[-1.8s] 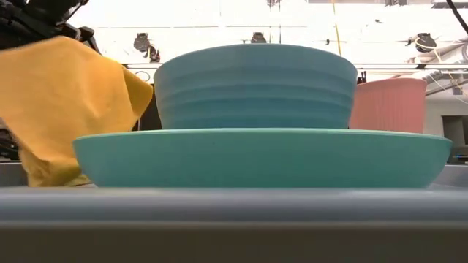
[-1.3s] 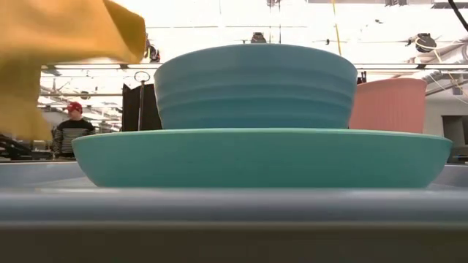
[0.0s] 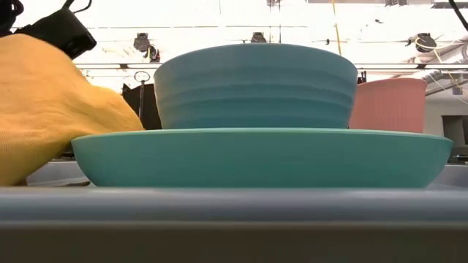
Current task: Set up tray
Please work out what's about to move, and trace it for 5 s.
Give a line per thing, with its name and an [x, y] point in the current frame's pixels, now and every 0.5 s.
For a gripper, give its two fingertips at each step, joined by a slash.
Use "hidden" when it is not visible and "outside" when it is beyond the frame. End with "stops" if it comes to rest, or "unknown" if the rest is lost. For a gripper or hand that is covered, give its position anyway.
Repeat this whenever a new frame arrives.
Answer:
yellow cloth napkin: [48, 113] [50, 125] [50, 133] [48, 136] [50, 137] [52, 137] [51, 128] [47, 124] [37, 143] [48, 130] [59, 130]
robot's left gripper: [126, 127]/[126, 127] [132, 135]/[132, 136] [105, 161]/[102, 162] [61, 156]/[56, 155] [83, 93]/[80, 91] [94, 98]/[92, 96] [81, 146]/[81, 143] [86, 69]/[82, 63] [69, 148]/[67, 145] [88, 99]/[86, 95] [98, 112]/[95, 110]
robot's right gripper: outside outside outside outside outside outside outside outside/[190, 2] outside/[193, 4] outside/[206, 6] outside/[219, 8]

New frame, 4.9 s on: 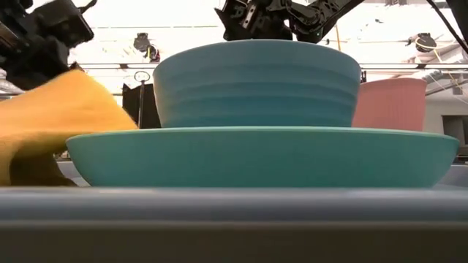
yellow cloth napkin: [57, 131] [69, 124] [72, 123] [73, 120] [74, 117] [76, 116] [78, 116] [80, 116] [82, 116] [84, 121] [87, 126]
robot's left gripper: [99, 104]/[97, 102] [115, 83]/[113, 81] [116, 84]/[113, 82] [120, 74]/[117, 73] [124, 70]/[122, 69] [126, 67]/[123, 66] [126, 67]/[123, 66] [129, 69]/[127, 68] [129, 69]/[127, 68] [119, 90]/[117, 88] [106, 92]/[104, 91]
robot's right gripper: outside/[213, 6] outside/[224, 13] [218, 21]/[213, 47] [197, 65]/[197, 89] [191, 69]/[191, 94] [184, 82]/[185, 106] [175, 77]/[174, 102] [172, 68]/[170, 93] [171, 79]/[171, 81] [172, 89]/[172, 89] [174, 92]/[174, 92]

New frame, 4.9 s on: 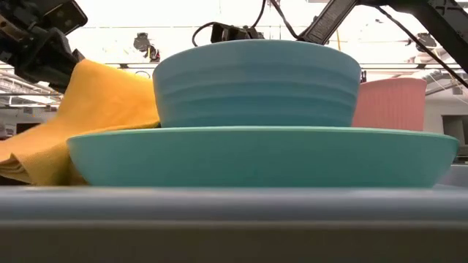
yellow cloth napkin: [86, 125] [88, 131] [87, 138] [84, 152] [83, 155] [77, 154] [77, 154] [77, 154] [77, 156] [77, 158] [77, 161]
robot's left gripper: [108, 91]/[106, 89] [93, 95]/[91, 94] [83, 84]/[80, 82] [83, 83]/[80, 81] [83, 83]/[80, 81] [83, 84]/[80, 82] [91, 45]/[88, 41] [117, 59]/[116, 57] [68, 104]/[68, 104] [73, 161]/[73, 160] [79, 185]/[79, 185]
robot's right gripper: [172, 90]/[172, 90] [175, 94]/[175, 94] [174, 105]/[174, 105] [172, 105]/[172, 109] [170, 88]/[173, 118] [173, 44]/[171, 73] [170, 52]/[168, 69] [183, 17]/[183, 17] [239, 19]/[239, 19] [254, 29]/[254, 29] [255, 31]/[255, 31]

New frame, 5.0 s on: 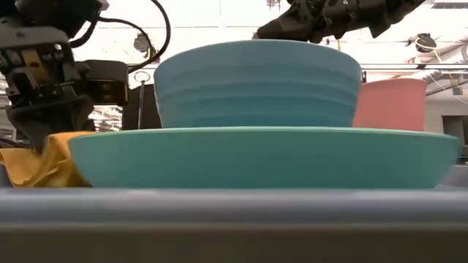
yellow cloth napkin: [77, 161] [78, 164] [72, 165] [69, 164] [69, 164] [69, 164] [72, 165] [75, 167] [82, 169] [84, 169] [72, 167]
grey-blue tray: [239, 197] [257, 214] [258, 214] [260, 215] [260, 215] [260, 215] [260, 215] [260, 215] [265, 219] [274, 226] [274, 226]
green plate: [265, 158] [317, 163] [322, 162] [325, 163] [325, 163] [325, 163] [325, 163] [325, 163] [344, 167] [373, 174] [373, 174]
blue ribbed bowl: [258, 100] [316, 87] [322, 86] [325, 85] [325, 85] [325, 85] [325, 85] [325, 85] [350, 83] [388, 79] [388, 79]
pink cup: [388, 124] [454, 119] [458, 118] [461, 118] [461, 118] [461, 118] [461, 118] [461, 118] [461, 118] hidden hidden
robot's left gripper: [79, 185]/[79, 185] [77, 190]/[77, 190] [53, 176]/[53, 176] [65, 143]/[65, 142] [78, 130]/[78, 130] [58, 137]/[58, 137] [41, 175]/[41, 175] [46, 177]/[46, 177] [24, 229]/[24, 229] [37, 213]/[37, 213] [91, 98]/[91, 98]
robot's right gripper: [255, 31]/[255, 31] [255, 32]/[255, 32] [255, 32]/[255, 32] [255, 32]/[255, 32] [261, 44]/[261, 44] stops

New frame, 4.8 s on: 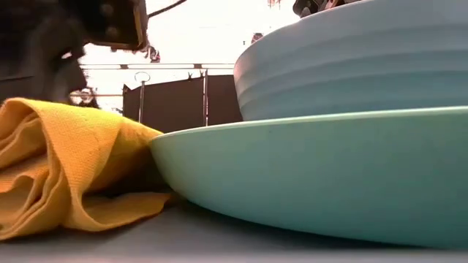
yellow cloth napkin: [72, 167] [72, 167] [72, 168] [73, 169] [77, 171] [80, 173] [82, 174] stops
green plate: [373, 174] [373, 174] [374, 174] [378, 174] [381, 175] [385, 175] stops
blue ribbed bowl: [388, 79] [388, 79] [388, 79] [393, 79] [396, 79] [400, 79] stops
robot's left gripper: [25, 151]/[25, 151] [127, 109]/[127, 109] [143, 115]/[143, 115] [151, 149]/[151, 149] [124, 232]/[124, 232] [138, 172]/[138, 172] [145, 147]/[145, 147] [128, 166]/[128, 166] [89, 152]/[89, 152] [71, 194]/[71, 194] [81, 144]/[81, 144]

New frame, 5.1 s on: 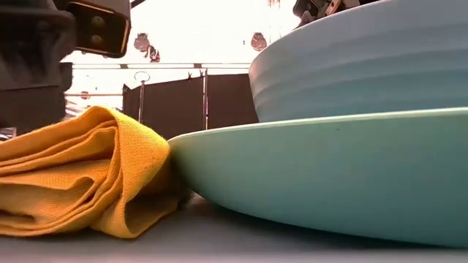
robot's left gripper: [65, 145]/[65, 145] [28, 199]/[28, 199] [95, 148]/[95, 148] [153, 99]/[153, 99] outside outside outside outside [178, 6]/[178, 5] [209, 59]/[213, 52] [211, 86]/[224, 74]
robot's right gripper: [263, 49]/[263, 49] [265, 51]/[265, 51] [264, 46]/[264, 46] [269, 9]/[269, 9] outside outside [377, 1]/[377, 1] [382, 11]/[382, 11] stops

